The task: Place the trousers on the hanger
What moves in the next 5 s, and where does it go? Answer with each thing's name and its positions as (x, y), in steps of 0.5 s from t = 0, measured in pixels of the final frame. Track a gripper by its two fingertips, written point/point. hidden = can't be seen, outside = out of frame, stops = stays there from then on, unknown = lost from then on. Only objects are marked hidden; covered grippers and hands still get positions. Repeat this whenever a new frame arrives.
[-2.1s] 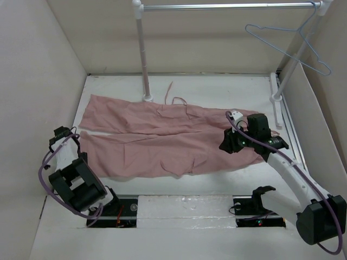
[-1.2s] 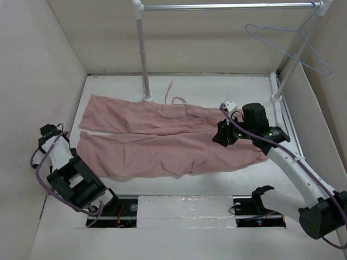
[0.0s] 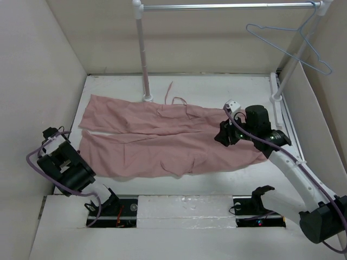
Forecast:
pink trousers: (173, 138) (174, 137) (175, 136) (175, 135) (178, 129) (180, 125) (182, 121) (183, 118) stops
robot's left gripper: (80, 168)/(80, 167) (68, 135)/(69, 133) (85, 139)/(85, 138) (86, 137)/(87, 136) (84, 147)/(85, 146) (78, 122)/(79, 121) (88, 105)/(88, 104) (92, 95)/(94, 92) (78, 113)/(86, 102) (99, 141)/(103, 130) (100, 130)/(102, 125)
robot's right gripper: (215, 138)/(220, 133) (246, 142)/(256, 141) (258, 154)/(268, 158) (262, 158)/(262, 158) (277, 149)/(277, 149) (279, 121)/(279, 121) (268, 109)/(268, 109) (260, 104)/(275, 108) (250, 106)/(253, 106) (223, 127)/(231, 126) (244, 131)/(256, 136)

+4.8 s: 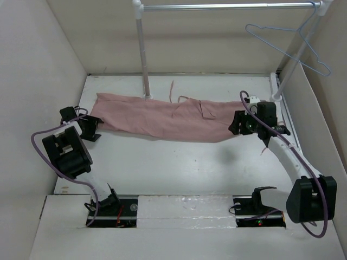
pink trousers: (181, 118) (181, 118) (181, 118) (183, 122) (183, 129) (183, 135) (186, 135) (190, 140) (190, 140) (193, 137) (200, 134)
robot's left gripper: (100, 135)/(103, 123) (100, 127)/(100, 126) (95, 124)/(95, 123) (92, 130)/(92, 129) (86, 141)/(86, 140) (82, 144)/(87, 134) (112, 119)/(119, 111) (94, 144)/(101, 136) (108, 127)/(116, 119) (139, 132)/(147, 127) (185, 142)/(196, 141)
robot's right gripper: (230, 128)/(239, 127) (251, 128)/(262, 137) (261, 130)/(261, 130) (273, 151)/(273, 151) (273, 146)/(286, 158) (268, 140)/(280, 151) (276, 145)/(276, 146) (280, 149)/(294, 162) (274, 154)/(286, 168) (285, 143)/(286, 144) (285, 116)/(286, 117)

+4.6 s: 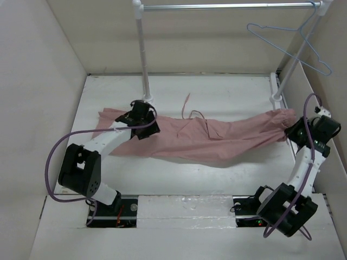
pink trousers: (194, 135) (202, 134) (211, 133) (195, 137) (164, 141) (159, 146) stops
robot's left gripper: (149, 135)/(159, 131) (194, 147)/(204, 146) (222, 151)/(224, 151) (183, 117)/(187, 116) (114, 102)/(117, 99) (99, 97)/(104, 93) (135, 135)/(140, 133) (131, 142)/(136, 140) (122, 130)/(126, 127) (172, 102)/(173, 102) (194, 134)/(196, 135)
robot's right gripper: (288, 131)/(289, 131) (284, 113)/(285, 114) (287, 93)/(289, 94) (232, 101)/(233, 100) (146, 112)/(147, 112) (137, 147)/(146, 137) (198, 125)/(204, 121) (194, 124)/(194, 124) (191, 124)/(198, 120) (218, 76)/(218, 76) (310, 35)/(317, 34)

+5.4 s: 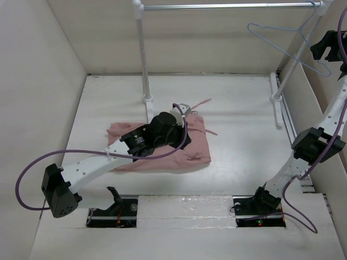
blue wire hanger: (292, 42) (292, 42) (289, 41) (287, 35) (278, 55) (262, 89) (247, 118) (240, 119) (238, 121) (225, 141) (222, 144)
robot's left gripper: (190, 140)/(191, 140) (187, 143)/(188, 144) (187, 144)/(189, 144) (187, 137)/(191, 139) (199, 112)/(207, 115) (227, 101)/(237, 103) (236, 111)/(246, 113) (231, 104)/(241, 105) (233, 105)/(235, 105) (226, 122)/(227, 122) (215, 128)/(217, 127)
robot's right gripper: (312, 47)/(331, 45) (306, 47)/(317, 46) (301, 56)/(304, 56) (292, 39)/(292, 39) (288, 64)/(288, 64) (261, 106)/(261, 106) (250, 127)/(250, 127) (244, 129)/(244, 129) (243, 131)/(243, 131) (235, 136)/(244, 131) (225, 138)/(225, 138)

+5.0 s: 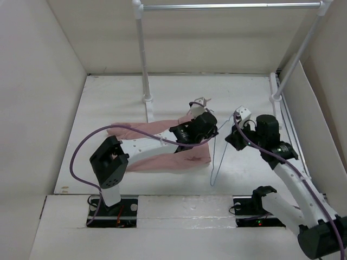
pink trousers: (160, 146) (160, 146) (160, 146) (164, 145) (174, 145) (184, 144) (187, 143) (187, 141) (189, 133) (195, 124) (199, 121)
blue wire hanger: (222, 144) (214, 147) (209, 144) (201, 141) (188, 140) (176, 139) (179, 136) (191, 132) (195, 115) (198, 107) (198, 101)
robot's left gripper: (215, 128)/(217, 127) (204, 130)/(205, 130) (197, 128)/(198, 127) (194, 126)/(195, 125) (189, 125)/(190, 124) (166, 123)/(168, 122) (183, 125)/(185, 125) (187, 117)/(189, 116) (191, 97)/(193, 96) (195, 84)/(197, 83) (192, 85)/(194, 84)
robot's right gripper: (225, 138)/(225, 138) (212, 138)/(215, 137) (205, 142)/(211, 140) (198, 141)/(203, 139) (210, 136)/(210, 136) (233, 137)/(233, 137) (229, 139)/(229, 139) (227, 138)/(229, 138) (224, 119)/(232, 113) (188, 121)/(199, 111) (180, 123)/(182, 123)

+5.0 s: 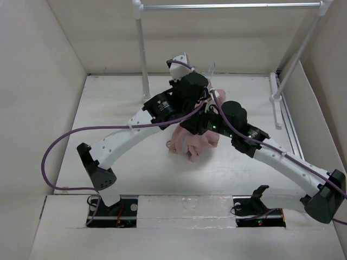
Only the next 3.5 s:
pink trousers: (197, 122) (212, 106) (228, 93) (247, 76) (260, 74) (266, 78) (272, 84) (280, 95)
blue wire hanger: (197, 103) (210, 84) (230, 66) (258, 45) (277, 38) (289, 40) (296, 43) (296, 49)
robot's left gripper: (192, 85)/(194, 84) (180, 72)/(195, 67) (173, 62)/(195, 56) (178, 74)/(199, 72) (173, 100)/(193, 98) (166, 112)/(185, 110) (165, 112)/(185, 110) (161, 104)/(184, 102)
robot's right gripper: (180, 123)/(182, 122) (195, 113)/(195, 113) (223, 78)/(223, 78) (242, 59)/(242, 59) (261, 48)/(261, 48) (274, 47)/(274, 47) (276, 46)/(280, 52) (292, 49)/(307, 55)

